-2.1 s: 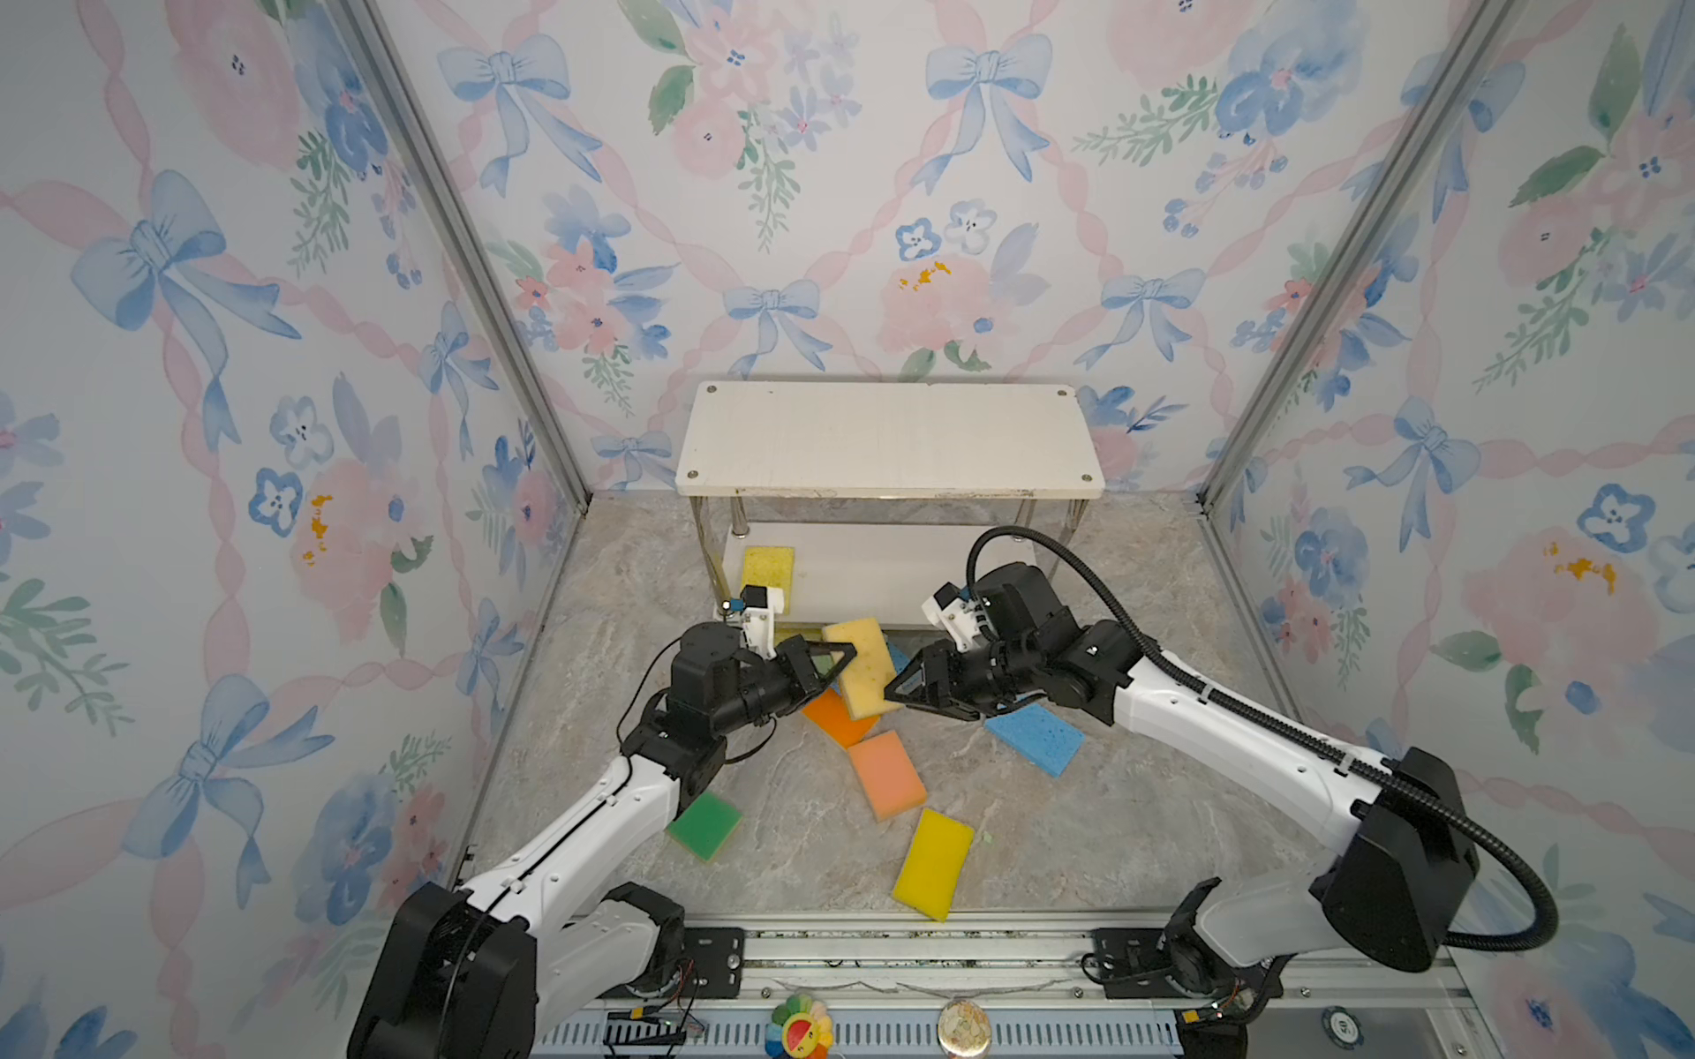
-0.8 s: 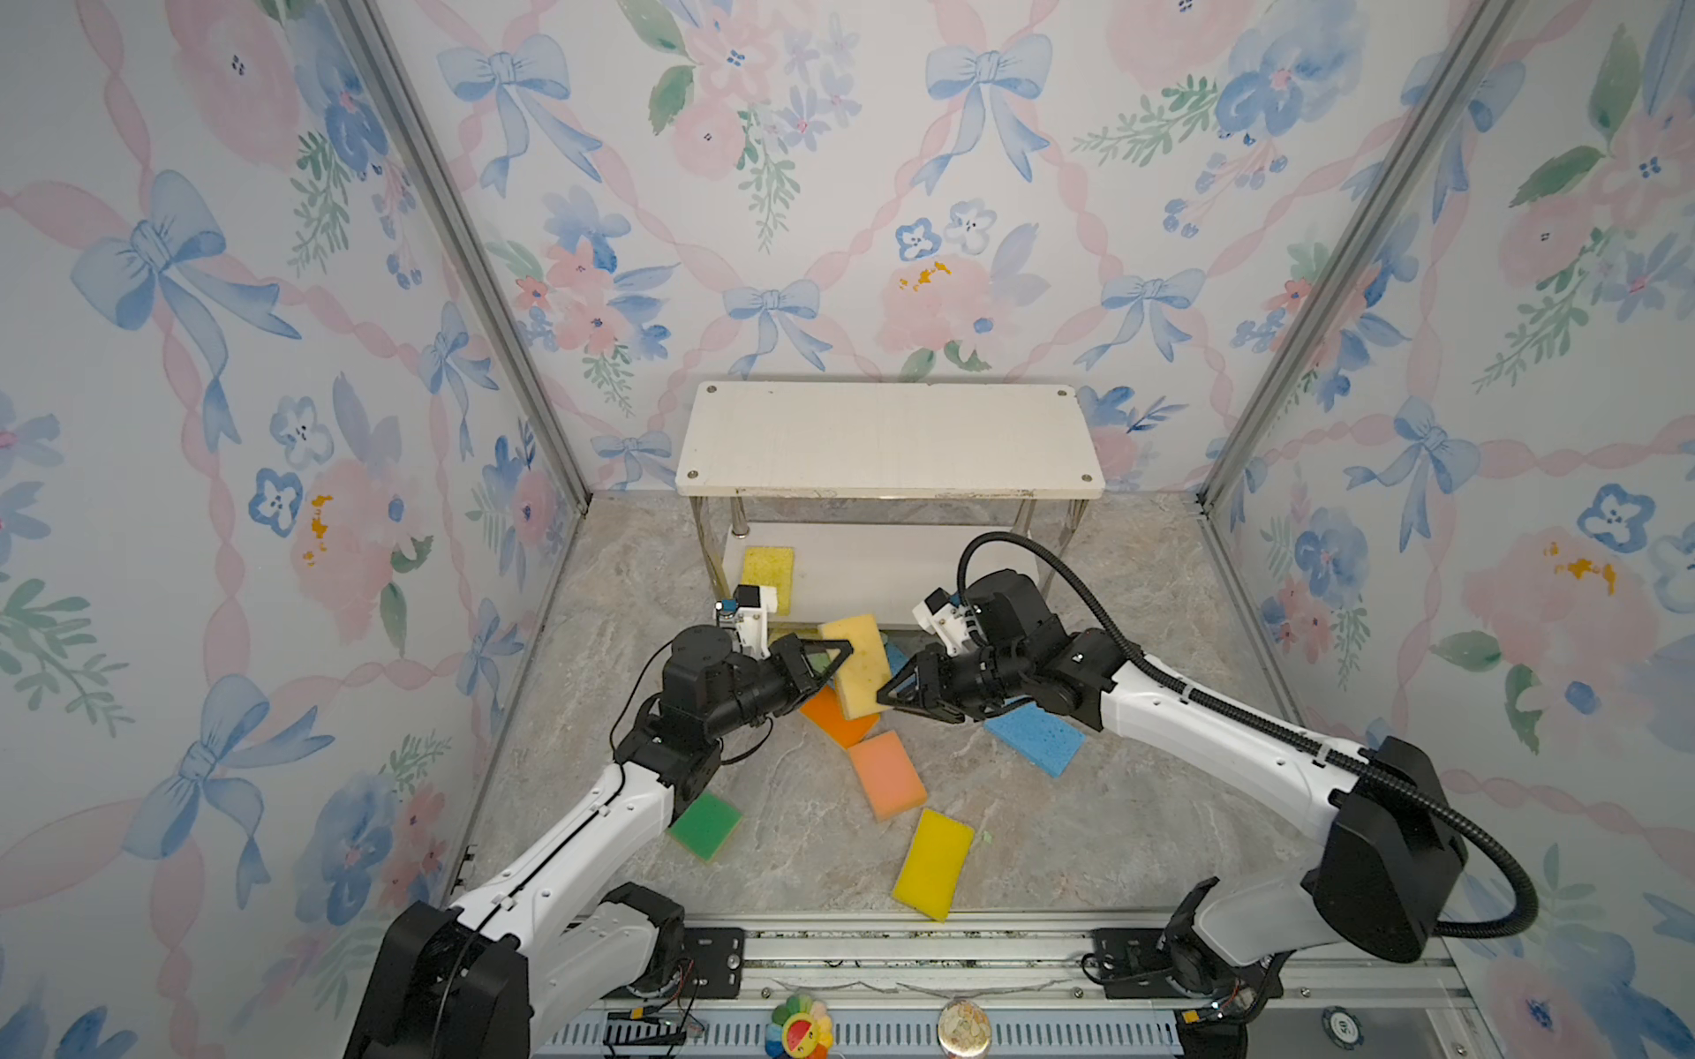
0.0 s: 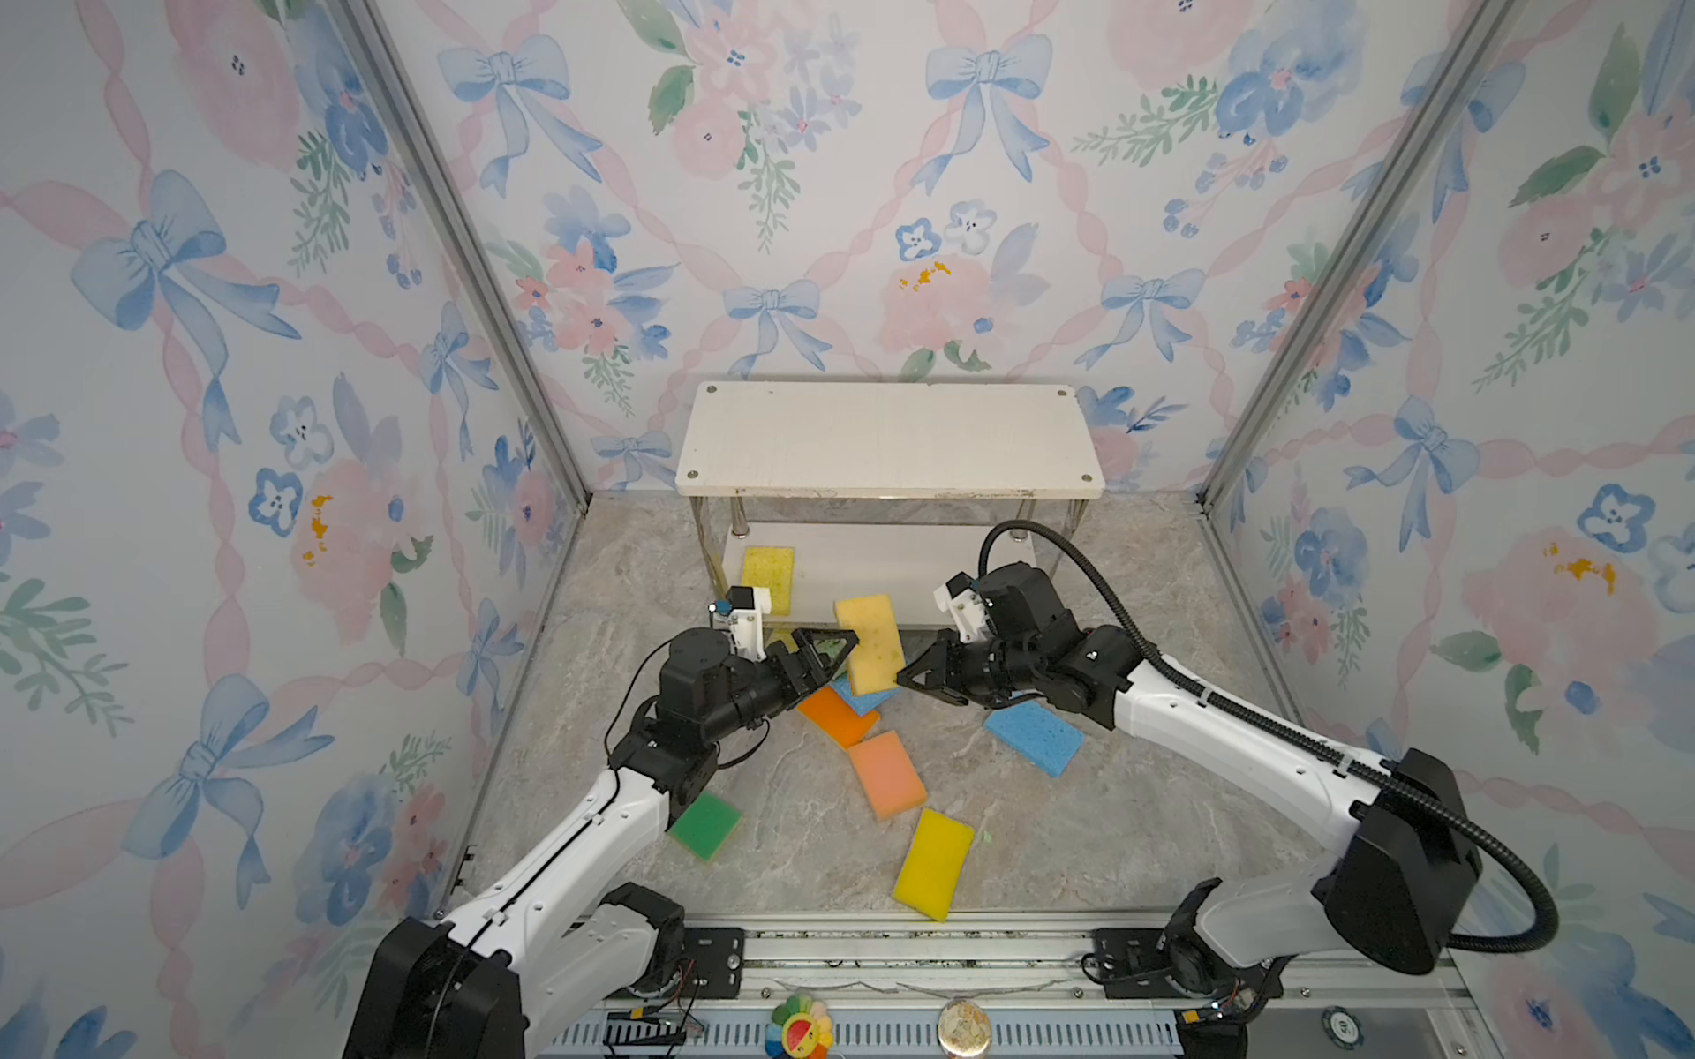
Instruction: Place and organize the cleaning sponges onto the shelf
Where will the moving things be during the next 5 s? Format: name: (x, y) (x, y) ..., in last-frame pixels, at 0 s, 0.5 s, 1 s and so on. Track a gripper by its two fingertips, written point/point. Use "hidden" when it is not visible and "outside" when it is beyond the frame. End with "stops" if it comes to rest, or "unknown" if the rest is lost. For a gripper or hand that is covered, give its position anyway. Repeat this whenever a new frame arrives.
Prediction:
tan sponge: (871, 643) (849, 611) (828, 586) (814, 579) stops
robot's left gripper: (829, 656)/(854, 636) (725, 686)/(769, 650) (698, 706)/(746, 669) (692, 709)/(742, 672) (691, 709)/(739, 672) (691, 712)/(739, 675) (704, 713)/(751, 677) (767, 728)/(799, 693) (812, 634)/(812, 634) stops
robot's right gripper: (900, 679)/(900, 679) (872, 642)/(873, 643) (840, 615)/(841, 615) (828, 611)/(829, 611) (824, 608)/(831, 613) (815, 604)/(842, 622) (848, 623)/(880, 641) (965, 644)/(992, 663) (1029, 662)/(1054, 682) (1047, 658)/(1072, 679) (1056, 658)/(1081, 680)

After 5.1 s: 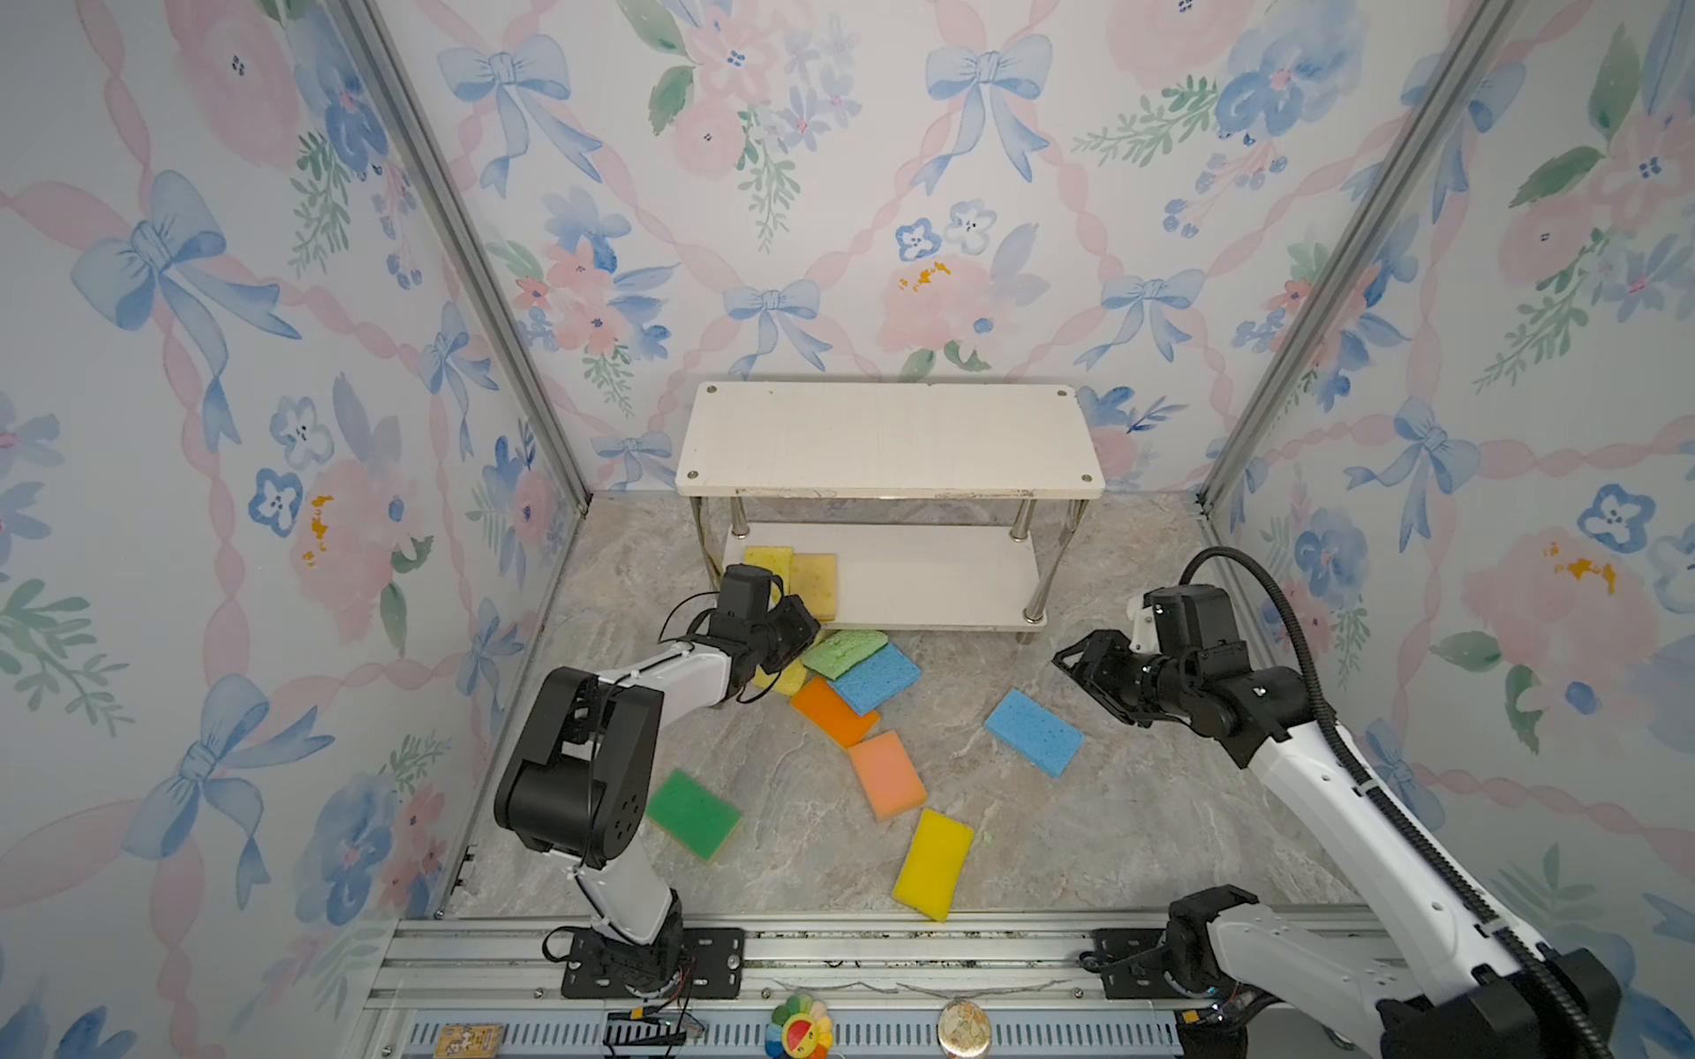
blue sponge: (1033, 731) (1033, 731) (1031, 731) (1025, 732) (1020, 733) (1002, 736) (997, 727) (934, 698) (863, 694) (845, 688) (845, 688)
robot's left gripper: (814, 620)/(814, 620) (814, 648)/(814, 648) (814, 669)/(821, 663) (802, 694)/(824, 676) (797, 699)/(823, 677) (795, 705)/(821, 681) (793, 708)/(825, 679) (838, 695)/(868, 668) (847, 683)/(864, 668) (837, 665)/(837, 665) (838, 666)/(838, 666)
robot's right gripper: (1056, 658)/(1081, 680) (1063, 682)/(1101, 711) (1057, 724)/(1097, 753) (1040, 702)/(1082, 723) (1017, 717)/(1055, 737) (1007, 742)/(1033, 749) (1017, 740)/(1017, 740) (961, 710)/(962, 710) (885, 705)/(886, 705) (869, 704)/(889, 712) (867, 720)/(884, 728)

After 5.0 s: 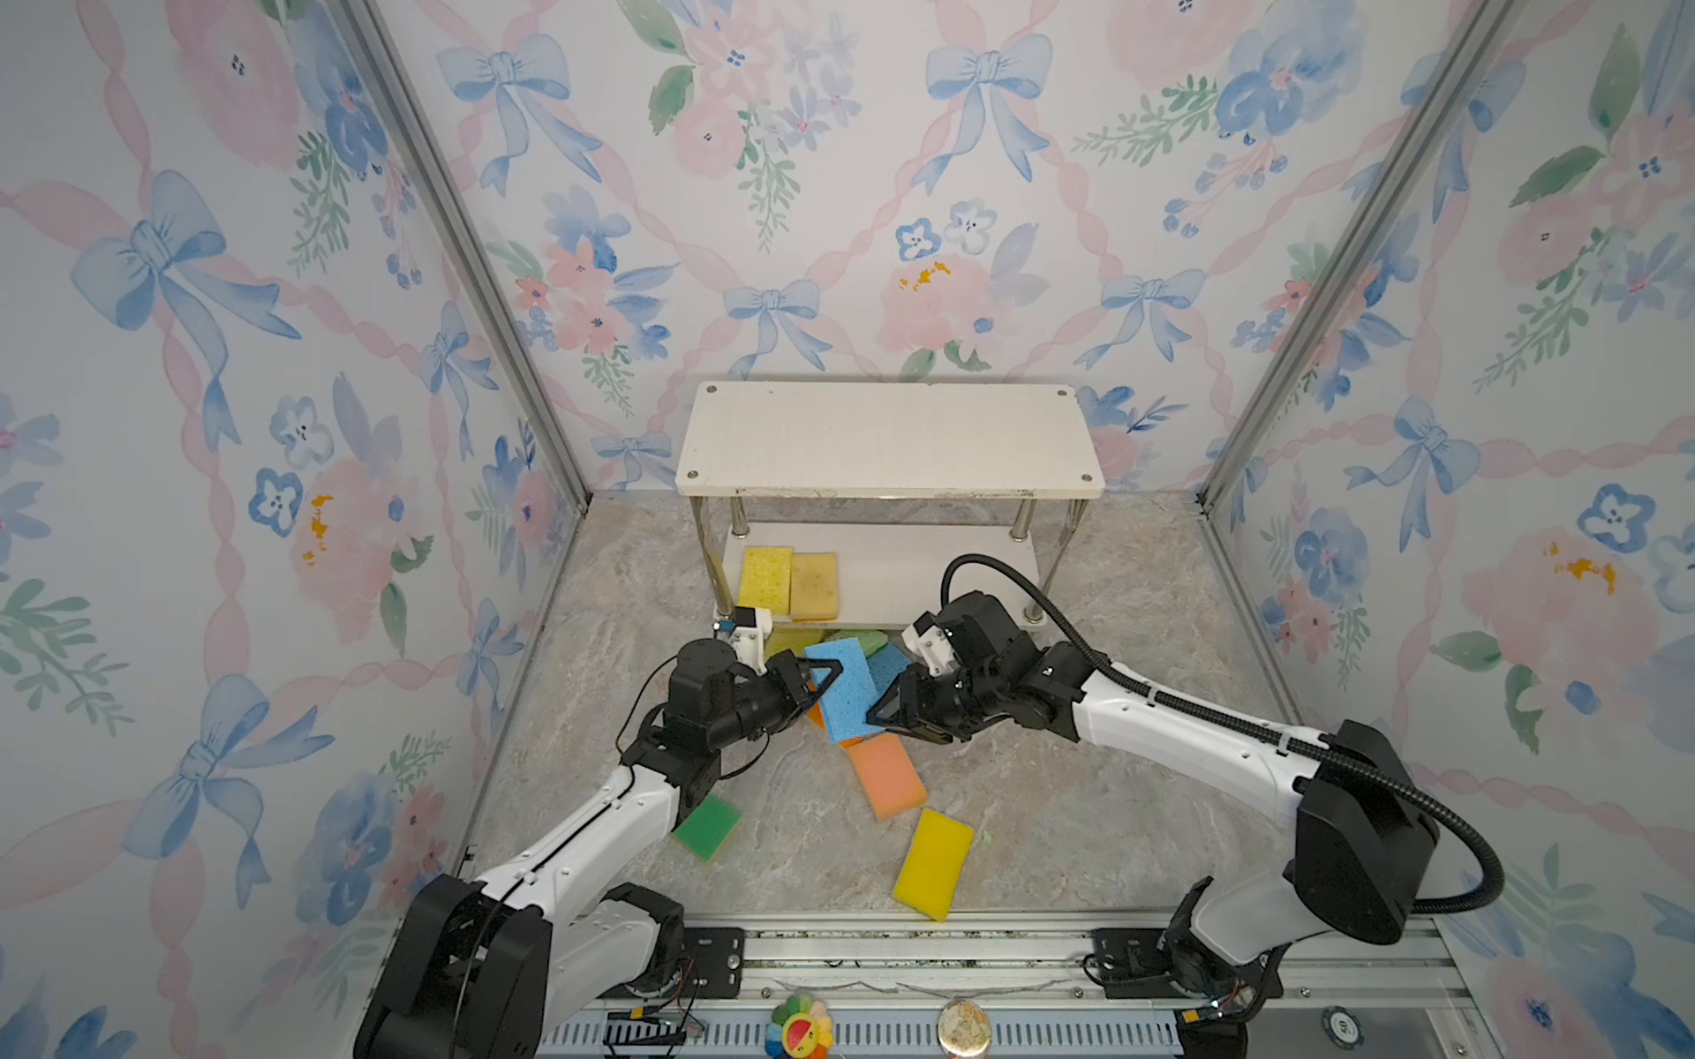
blue sponge: (845, 688) (843, 687) (842, 685) (842, 683) (842, 682) (845, 675) (859, 663) (877, 613) (875, 579) (869, 590) (867, 590)
robot's left gripper: (838, 666)/(838, 666) (837, 664)/(837, 664) (836, 661)/(837, 661) (832, 659)/(832, 658) (832, 656)/(832, 656) (831, 656)/(831, 656) (810, 678)/(834, 645) (748, 715)/(783, 678) (743, 730)/(780, 691) stops
robot's right gripper: (867, 720)/(884, 728) (867, 722)/(878, 727) (873, 723)/(874, 724) (871, 718)/(883, 724) (866, 717)/(883, 726) (871, 719)/(874, 721) (881, 710)/(881, 710) (901, 633)/(902, 633) (892, 605)/(892, 605) stops

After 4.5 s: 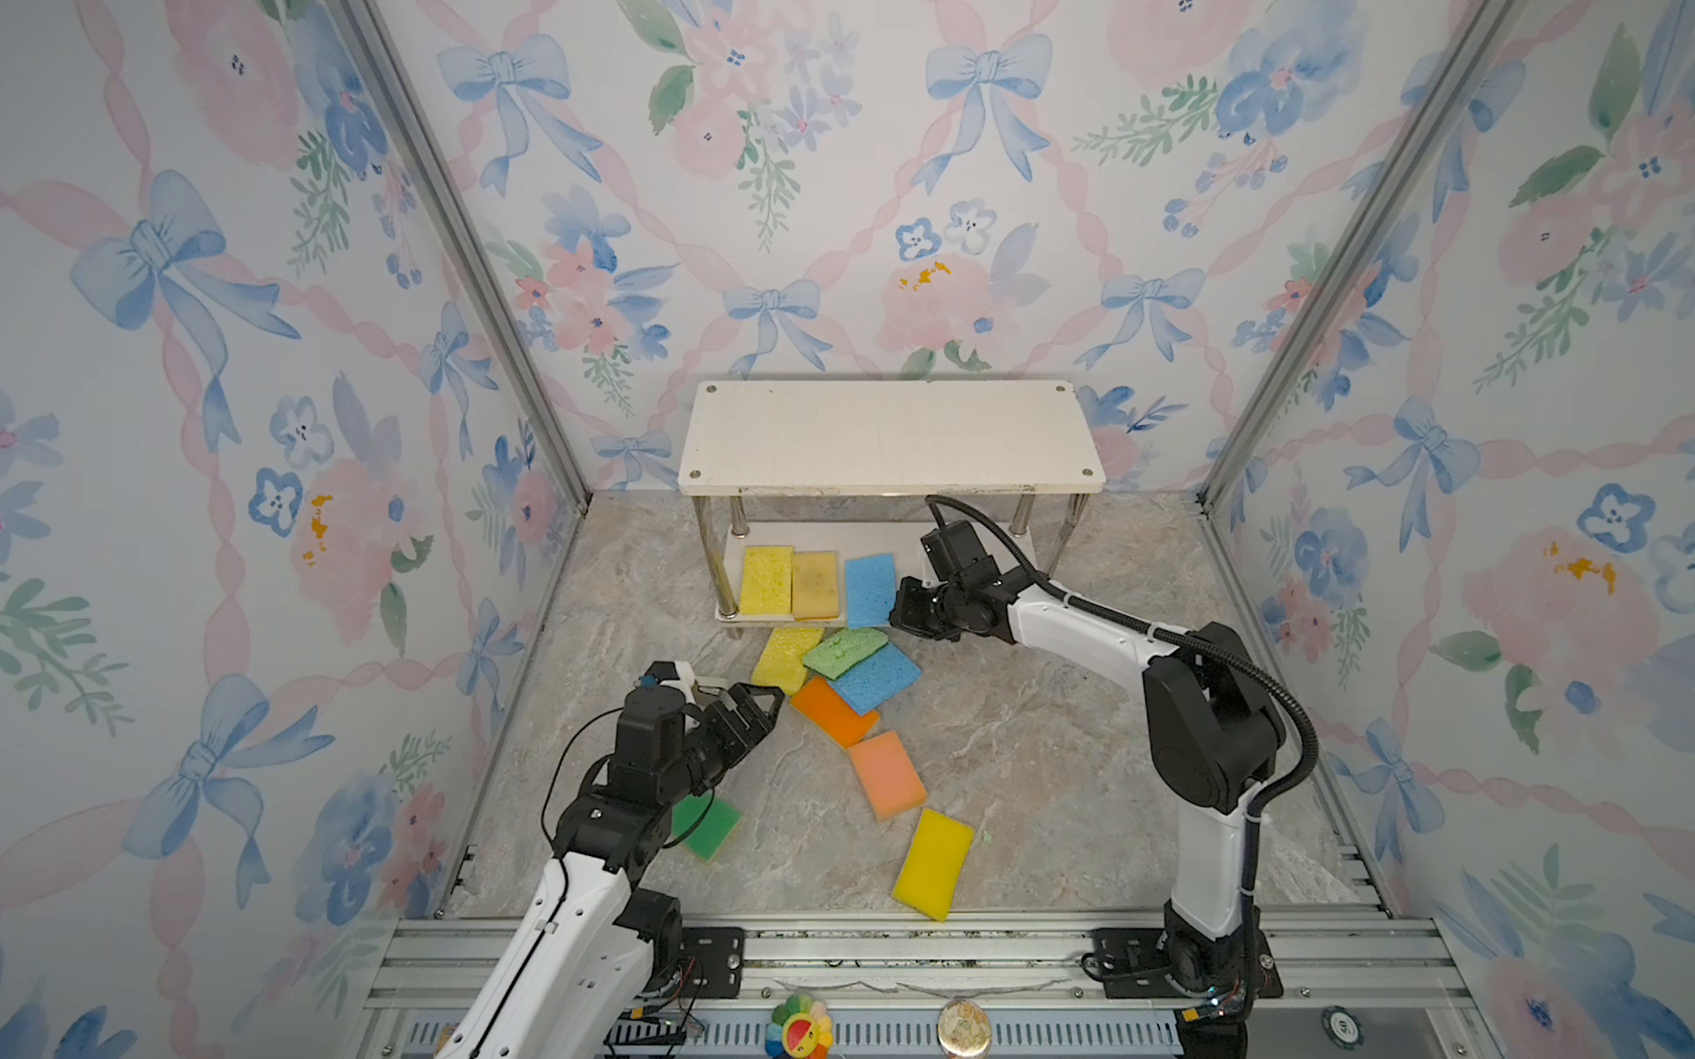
robot's left gripper: (742, 731)/(779, 691) (742, 733)/(778, 693) (740, 733)/(776, 693) (739, 736)/(775, 696) (737, 739)/(775, 700) (737, 740)/(775, 701) (736, 740)/(773, 701) (737, 741)/(775, 701) (760, 734)/(803, 694) (793, 746)/(842, 718) (797, 752)/(847, 725)
robot's right gripper: (892, 616)/(892, 616) (883, 608)/(894, 612) (876, 608)/(896, 616) (869, 627)/(872, 629) (864, 635)/(865, 636) (859, 625)/(860, 625) (858, 625)/(860, 626) (859, 633)/(873, 640) (877, 713)/(909, 723) (909, 801)/(959, 811) (946, 864)/(993, 871)

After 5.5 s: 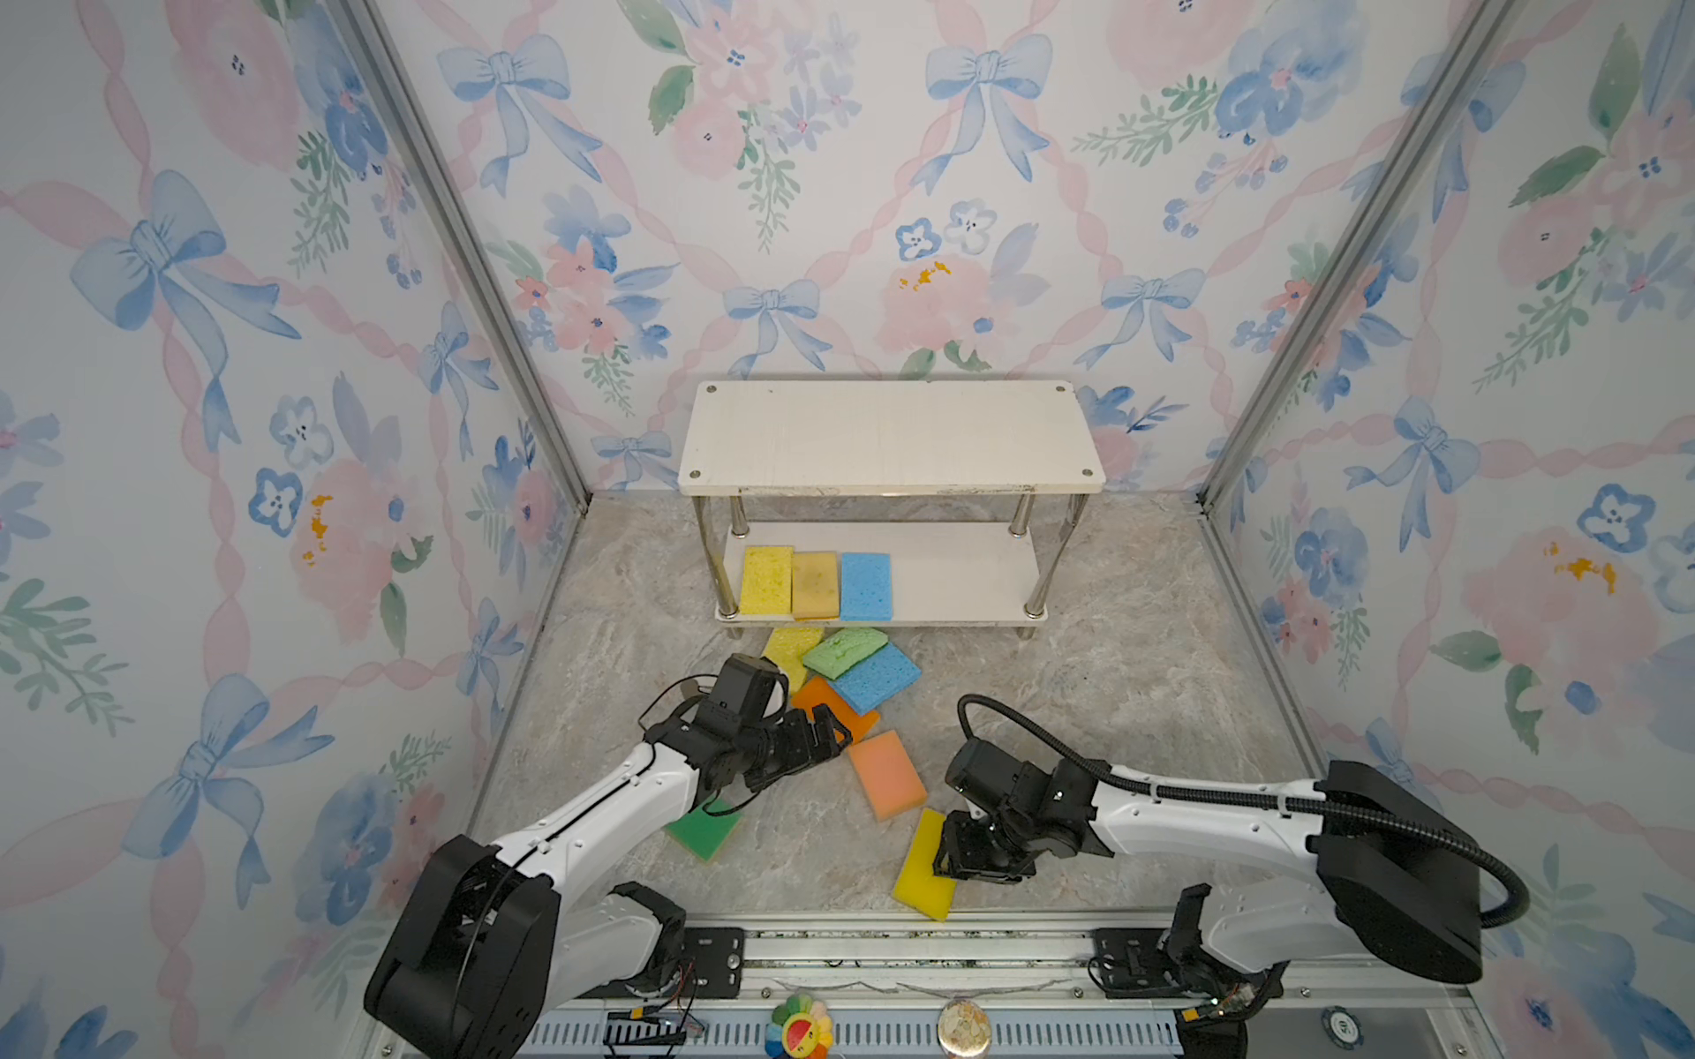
bright yellow sponge: (932, 863) (943, 850) (941, 727) (933, 669) (920, 655) (907, 640) (906, 638) (903, 633) (907, 633) (925, 633) (939, 617)
robot's left gripper: (797, 759)/(848, 733) (801, 745)/(852, 721) (855, 676)/(895, 656) (886, 658)/(910, 641) (902, 648)/(902, 648) (896, 612)/(896, 612) (893, 606)/(893, 606) (891, 604)/(891, 604) (890, 602)/(891, 602) (864, 646)/(884, 608) (770, 683)/(805, 643)
robot's right gripper: (936, 872)/(964, 875) (960, 850)/(962, 850) (986, 711)/(987, 711) (932, 675)/(932, 675) (917, 681)/(932, 681) (933, 674)/(966, 687) (923, 655)/(945, 668) (916, 665)/(936, 676) (928, 669)/(932, 672) (956, 673)/(957, 674) (954, 649)/(955, 649)

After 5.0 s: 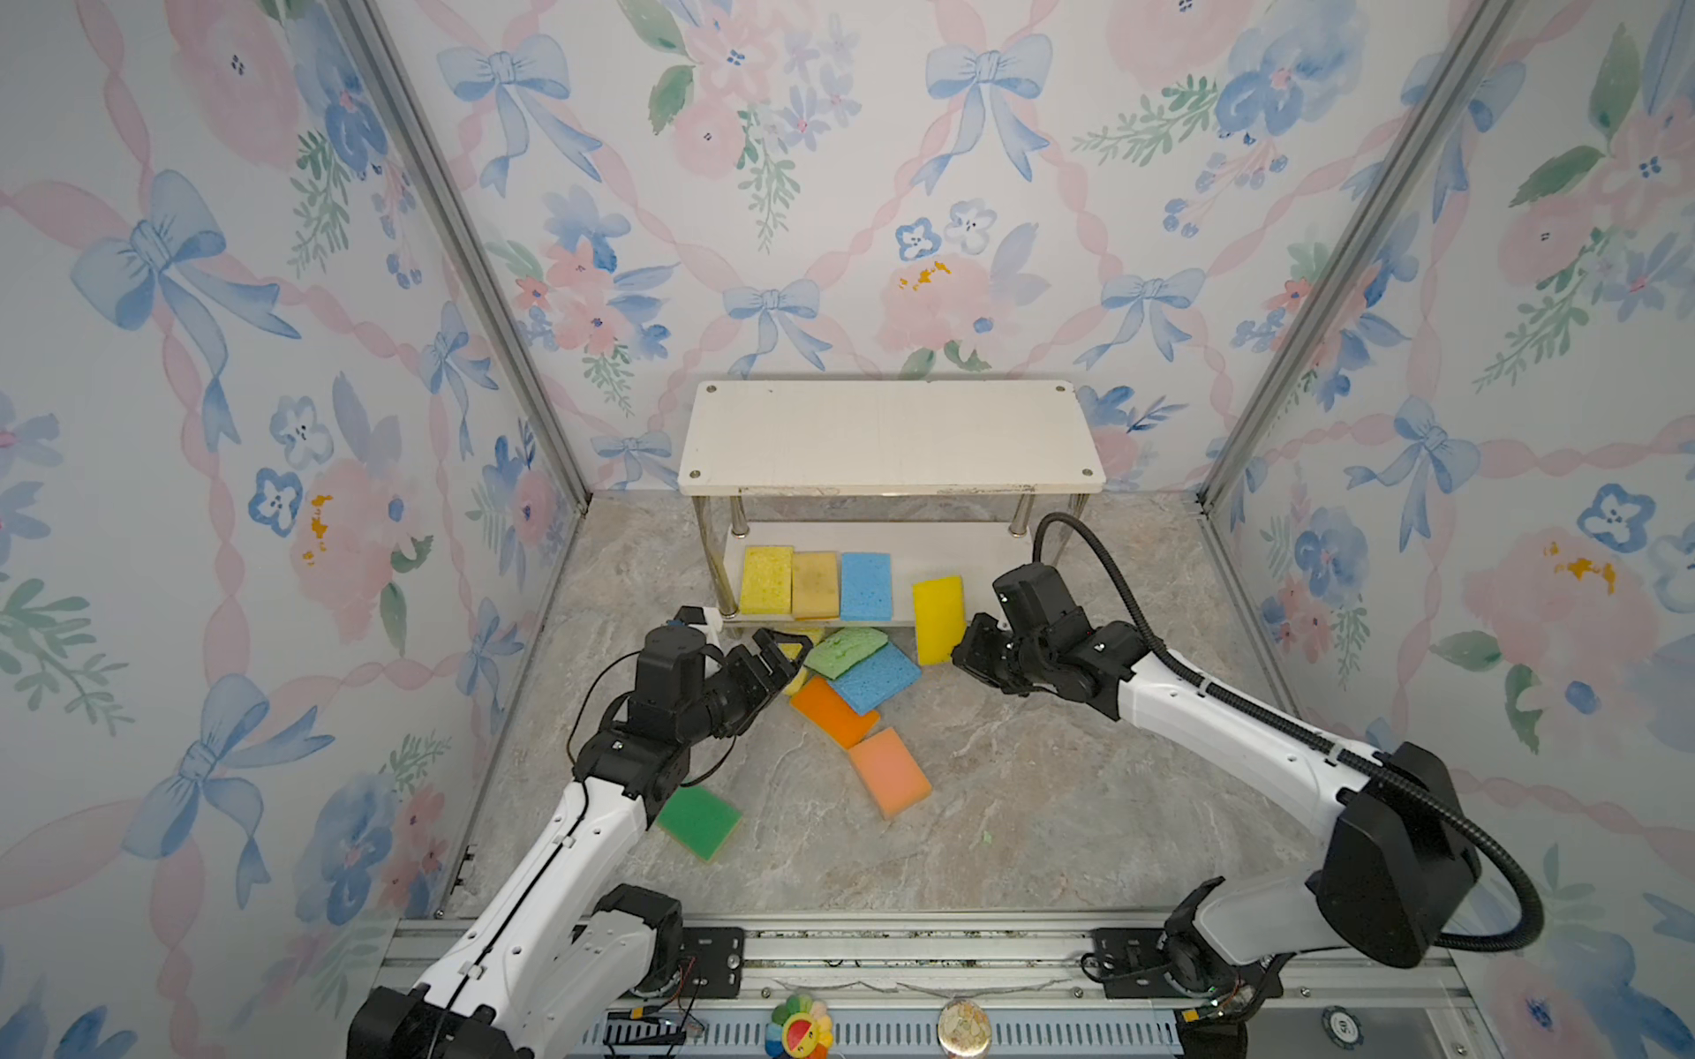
bright yellow sponge: (940, 620) (924, 582) stops
salmon pink sponge: (890, 770) (890, 770) (890, 770) (890, 770) (890, 770) (890, 770) (890, 770) (890, 770) (888, 773) (898, 770) (919, 747)
robot's left gripper: (774, 680)/(808, 641) (757, 700)/(793, 661) (760, 702)/(797, 664) (758, 704)/(794, 665) (757, 704)/(793, 665) (751, 698)/(788, 658) (727, 649)/(768, 611) (793, 709)/(839, 677) (789, 732)/(833, 699) (794, 731)/(837, 698) (842, 728)/(879, 701)
robot's right gripper: (956, 653)/(956, 653) (937, 615)/(938, 615) (939, 612)/(939, 613) (928, 610)/(929, 610) (918, 602)/(934, 614) (926, 603)/(959, 628) (931, 655)/(975, 674) (908, 742)/(944, 752) (893, 788)/(918, 791) (913, 789)/(917, 789) (938, 759)/(941, 759)

